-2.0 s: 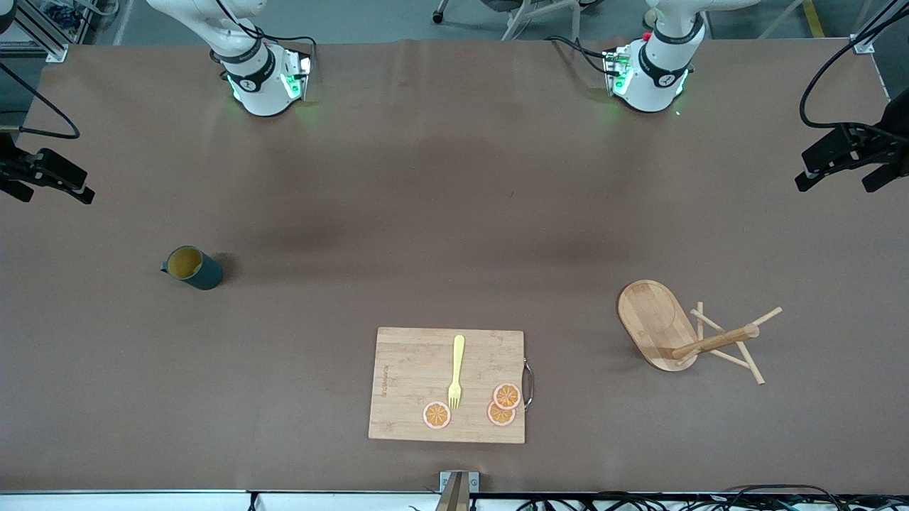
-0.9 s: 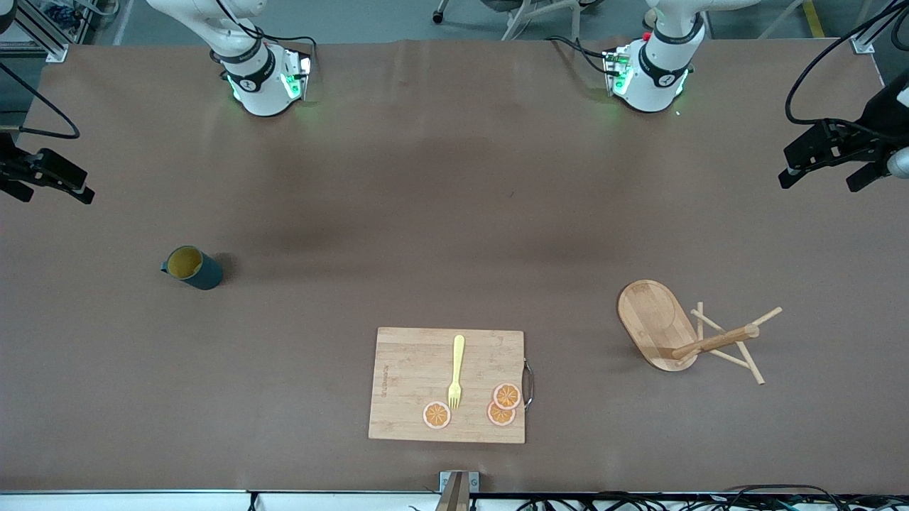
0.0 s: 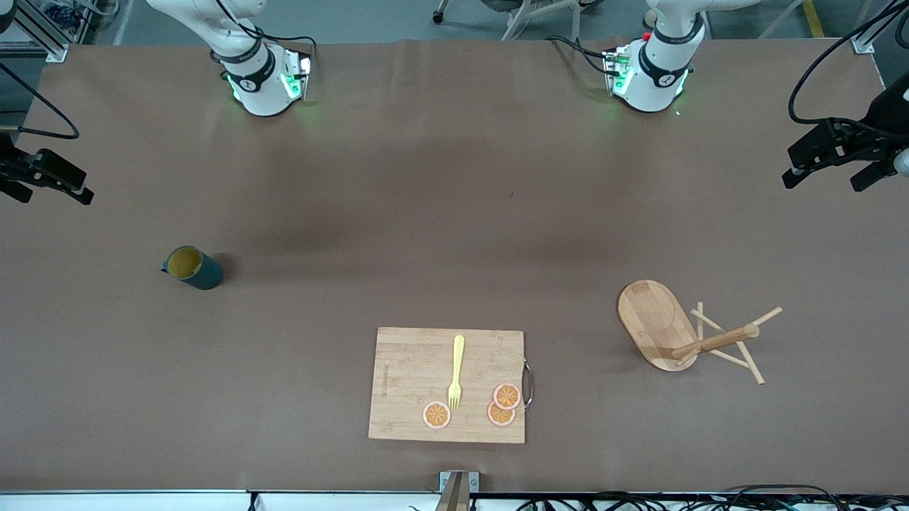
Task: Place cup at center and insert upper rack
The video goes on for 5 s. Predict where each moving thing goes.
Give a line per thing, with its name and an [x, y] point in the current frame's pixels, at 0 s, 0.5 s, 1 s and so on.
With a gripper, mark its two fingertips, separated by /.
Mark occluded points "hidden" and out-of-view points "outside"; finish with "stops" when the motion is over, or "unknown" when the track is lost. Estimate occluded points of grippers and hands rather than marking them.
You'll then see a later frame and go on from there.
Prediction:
robot's right gripper: [31, 197]/[87, 199] [48, 210]/[102, 212] [95, 251]/[142, 253] [134, 275]/[177, 276] [163, 270]/[202, 271] [176, 263]/[213, 264] [188, 259]/[217, 260] [198, 261]/[217, 261] [202, 265]/[204, 265] [226, 271]/[229, 271] [322, 255]/[324, 255]

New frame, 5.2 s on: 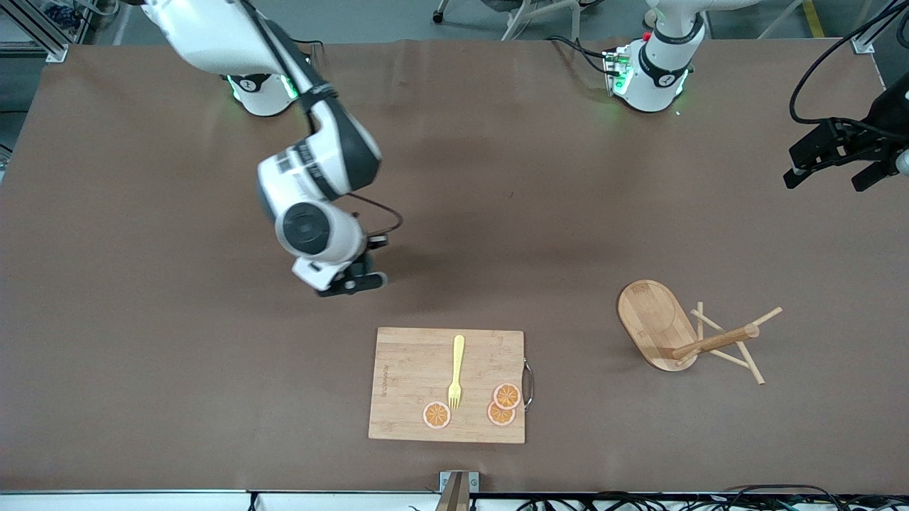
robot's left gripper: [789, 184]/[852, 186] [789, 184]/[852, 186] [789, 184]/[852, 186] [789, 184]/[852, 186] [790, 184]/[853, 186] [804, 185]/[867, 186] [747, 175]/[802, 183] [607, 154]/[660, 155] [514, 127]/[566, 119] [453, 129]/[497, 115] [427, 151]/[465, 134]
robot's right gripper: [363, 246]/[365, 246] [445, 232]/[447, 232] [492, 212]/[494, 212] [497, 216]/[504, 216] [472, 215]/[507, 215] [366, 234]/[414, 243] [181, 281]/[236, 287] [54, 275]/[110, 289] outside/[40, 246] [6, 214]/[67, 218] [23, 206]/[81, 209]

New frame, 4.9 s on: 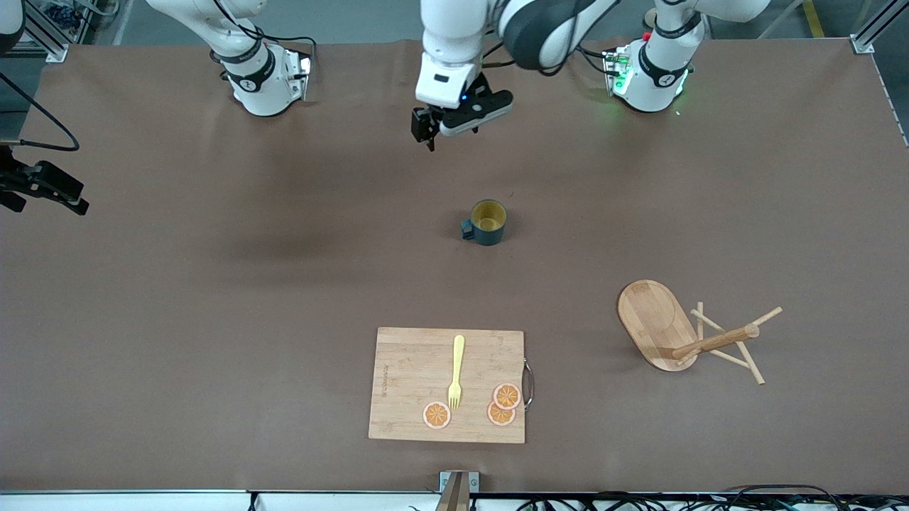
robot's left gripper: [430, 147]/[470, 130] [422, 166]/[455, 147] [422, 182]/[453, 164] [432, 194]/[462, 175] [433, 206]/[463, 188] [427, 217]/[459, 202] [434, 234]/[465, 218] [432, 238]/[464, 223] stops
robot's right gripper: [24, 206]/[82, 209] [19, 204]/[78, 207] [13, 201]/[73, 204] [14, 201]/[74, 204] [13, 201]/[74, 203] [6, 197]/[68, 200] [9, 190]/[71, 193] [10, 197]/[72, 200] stops

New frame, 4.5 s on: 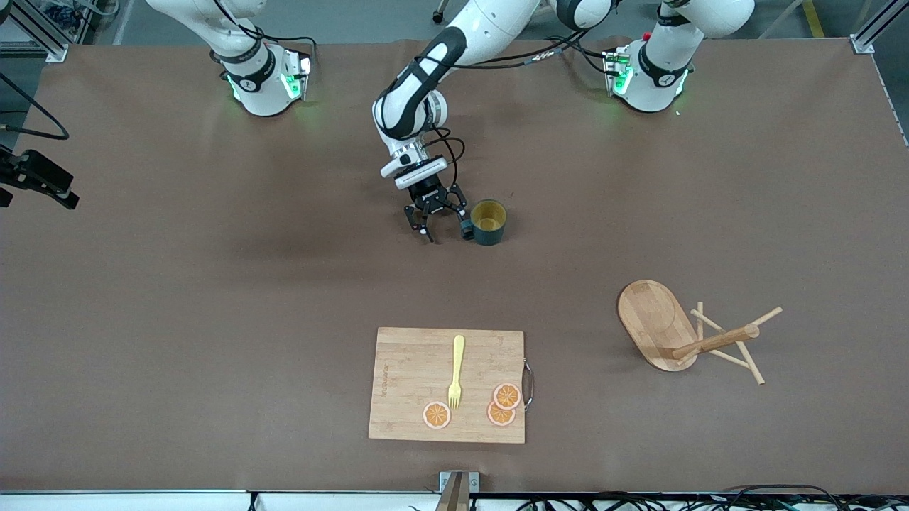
dark teal mug: [486, 223] [486, 223] [486, 223] [484, 224] [481, 225] [474, 228] [469, 225] [476, 216] [496, 206] [541, 207] [567, 211]
robot's left gripper: [434, 241]/[463, 227] [435, 241]/[464, 227] [437, 243]/[466, 228] [440, 247]/[468, 232] [446, 250]/[466, 240] [452, 248]/[457, 246] [450, 244]/[452, 243] [447, 238]/[449, 237] [462, 228]/[464, 226] [504, 223]/[505, 221] [541, 234]/[542, 231]

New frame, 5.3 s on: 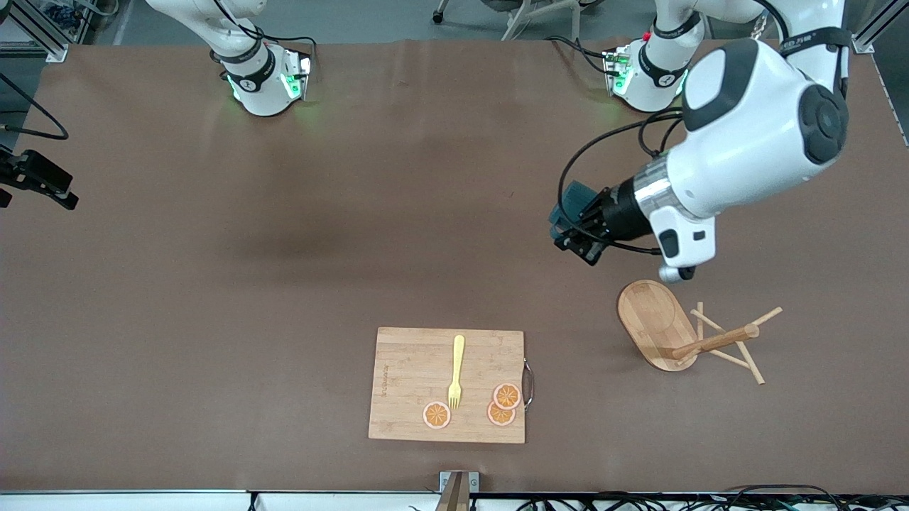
dark teal mug: [577, 210] [615, 232] [645, 252] [668, 265] [679, 270] [675, 272] [672, 281] [672, 295] [677, 305] [683, 311] [688, 314]
robot's left gripper: [559, 245]/[560, 243] [604, 267]/[604, 264] [632, 286]/[632, 283] [654, 295]/[654, 293] [667, 301]/[668, 299] [659, 301]/[660, 299] [660, 311]/[661, 309] [660, 329]/[660, 327] [668, 338]/[668, 336] [682, 344]/[682, 341] [684, 347]/[683, 344]

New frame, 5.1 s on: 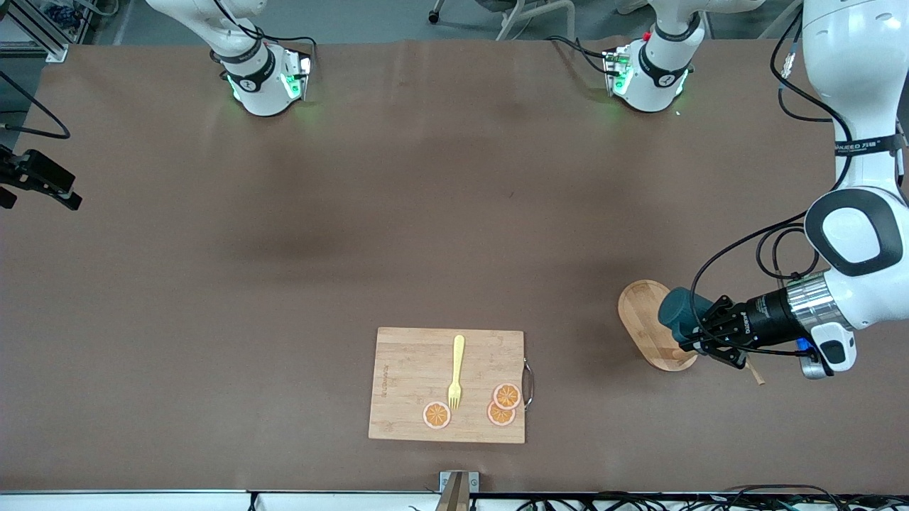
robot's left gripper: [683, 348]/[683, 345] [687, 349]/[687, 347] [692, 362]/[690, 338] [701, 374]/[696, 330] [734, 367]/[732, 324] [767, 297]/[787, 264] [782, 235]/[827, 223] [790, 188]/[841, 185] [776, 187]/[830, 186] [773, 193]/[829, 194] [778, 202]/[834, 202]

